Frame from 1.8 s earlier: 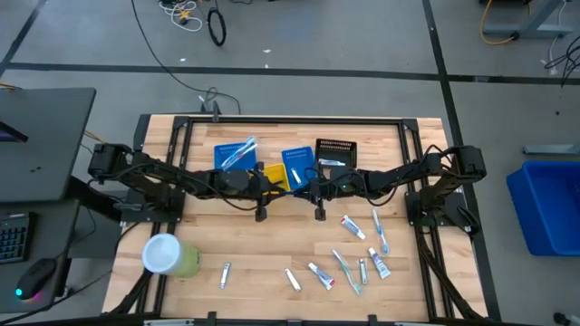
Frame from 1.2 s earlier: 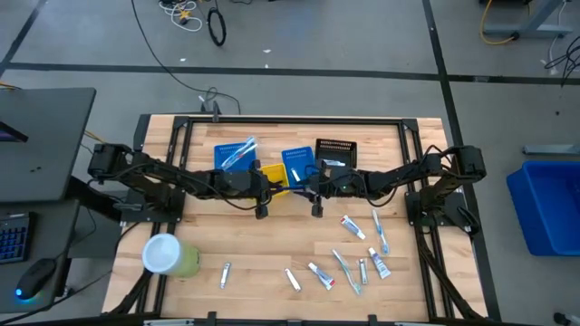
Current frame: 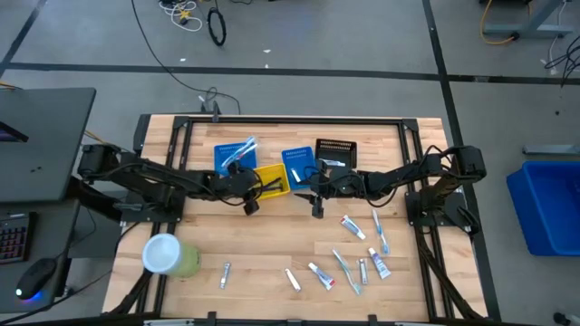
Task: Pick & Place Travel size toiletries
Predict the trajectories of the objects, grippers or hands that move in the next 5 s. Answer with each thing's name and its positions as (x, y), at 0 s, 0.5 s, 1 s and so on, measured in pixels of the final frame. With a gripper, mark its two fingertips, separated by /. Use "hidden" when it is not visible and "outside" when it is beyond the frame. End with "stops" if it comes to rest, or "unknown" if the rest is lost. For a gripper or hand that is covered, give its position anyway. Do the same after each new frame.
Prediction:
robot's left gripper: (261, 182)/(263, 187) (264, 177)/(268, 185) (269, 192)/(270, 199) (274, 211)/(274, 218) (273, 229)/(272, 237) (251, 246)/(254, 254) (227, 264)/(233, 272) (220, 268)/(228, 274) (222, 269)/(229, 276) (239, 264)/(241, 267) (273, 214)/(275, 218)
robot's right gripper: (295, 195)/(296, 185) (295, 195)/(296, 185) (295, 195)/(296, 185) (294, 196)/(296, 187) (295, 198)/(296, 190) (295, 196)/(295, 187) (291, 185)/(292, 175) (291, 182)/(292, 172) (291, 182)/(292, 172) (291, 183)/(292, 173) (313, 191)/(314, 183)

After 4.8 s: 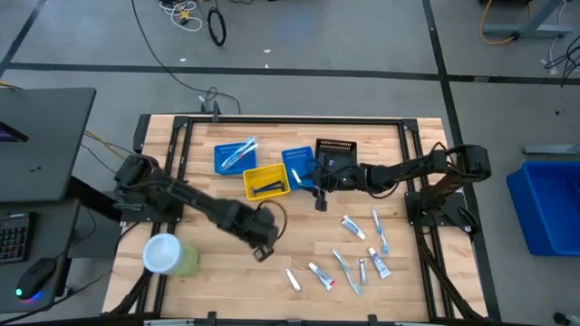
robot's left gripper: (258, 238)/(260, 241) (294, 179)/(296, 183) (293, 159)/(296, 162) (297, 164)/(299, 167) (296, 165)/(300, 172) (298, 155)/(302, 162) (270, 153)/(272, 162) (263, 181)/(263, 190) stops
robot's right gripper: (299, 188)/(300, 179) (324, 192)/(326, 186) (334, 197)/(336, 192) (335, 198)/(338, 193) (332, 197)/(334, 192) (330, 188)/(332, 184) (323, 187)/(327, 180) (312, 186)/(316, 177) (313, 200)/(315, 189) (349, 233)/(353, 223) (352, 237)/(358, 226)

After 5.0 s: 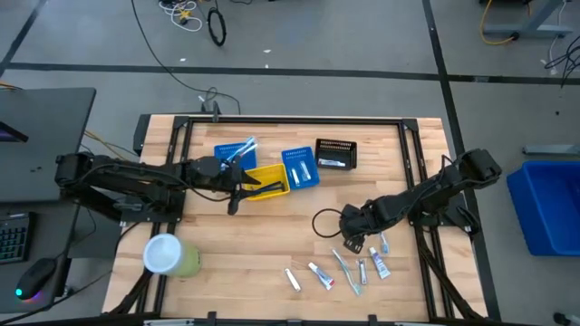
small toothpaste tube: hidden hidden hidden (326, 166) (333, 154) stops
wrapped green toothbrush: (346, 272) (346, 272) (346, 272) (346, 272) (346, 272) (346, 272) (346, 272) (346, 272) (345, 271) (335, 252) (310, 212)
robot's right gripper: (352, 237)/(358, 226) (355, 232)/(357, 227) (334, 218)/(335, 215) (332, 161)/(333, 158) (337, 162)/(340, 156) (327, 170)/(332, 159) (354, 221)/(361, 215) (343, 262)/(350, 255) (339, 271)/(344, 264) (332, 263)/(332, 263) (309, 194)/(310, 193)

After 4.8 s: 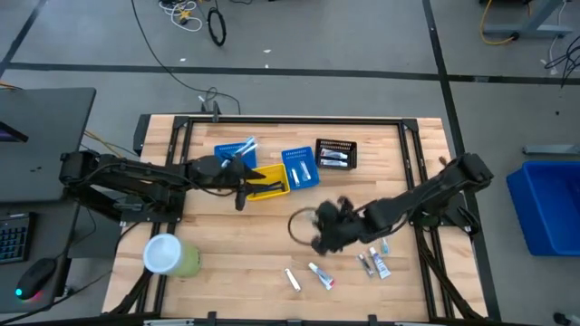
wrapped green toothbrush: (322, 226) (294, 190) (281, 187) (279, 185) (278, 185) (278, 185) (275, 184) (259, 170) (244, 157) (238, 151) (239, 152)
robot's left gripper: (266, 178)/(267, 186) (269, 176)/(269, 184) (269, 182)/(269, 191) (269, 182)/(270, 191) (280, 187)/(280, 195) (281, 187)/(281, 191) (281, 188)/(281, 190) (270, 166)/(271, 168) (238, 147)/(239, 148) (234, 152)/(236, 154) (232, 150)/(237, 156)
robot's right gripper: (315, 223)/(315, 223) (292, 186)/(293, 186) (279, 186)/(279, 185) (275, 182)/(276, 181) (276, 182)/(276, 181) (276, 182)/(277, 181) (277, 186)/(280, 180) (296, 191)/(301, 181) stops

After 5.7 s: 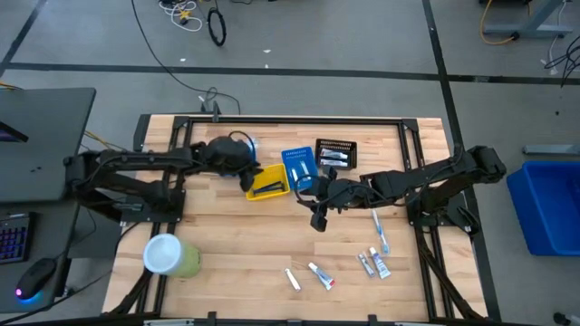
gray lip balm tube: (366, 265) (366, 265) (366, 265) (366, 265) (366, 265) hidden hidden hidden hidden hidden (298, 168)
robot's left gripper: (260, 165)/(263, 170) (268, 194)/(268, 200) (268, 199)/(268, 207) (268, 198)/(268, 206) (268, 198)/(268, 206) (269, 194)/(269, 202) stops
robot's right gripper: (298, 201)/(300, 193) (303, 206)/(304, 199) (326, 239)/(327, 233) (339, 244)/(342, 235) (360, 267)/(366, 260) (365, 273)/(372, 266) (363, 270)/(365, 268) (311, 222)/(313, 219) (300, 171)/(302, 169) (298, 171)/(304, 164) (299, 236)/(302, 226)

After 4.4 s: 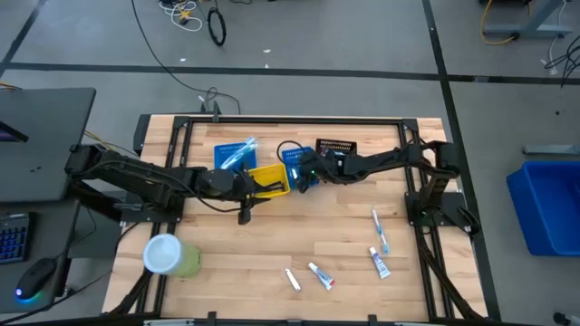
small toothpaste tube: (322, 276) (322, 276) (322, 276) (322, 276) (322, 261) (326, 206) (332, 170) (333, 157) stops
robot's right gripper: (300, 170)/(305, 164) (296, 217)/(300, 207) (316, 263)/(320, 250) (319, 278)/(322, 266) (319, 268)/(320, 264) (329, 194)/(331, 191) (339, 156)/(341, 154) (337, 158)/(344, 151) (326, 172)/(332, 164) (337, 200)/(344, 194) (372, 229)/(380, 225)

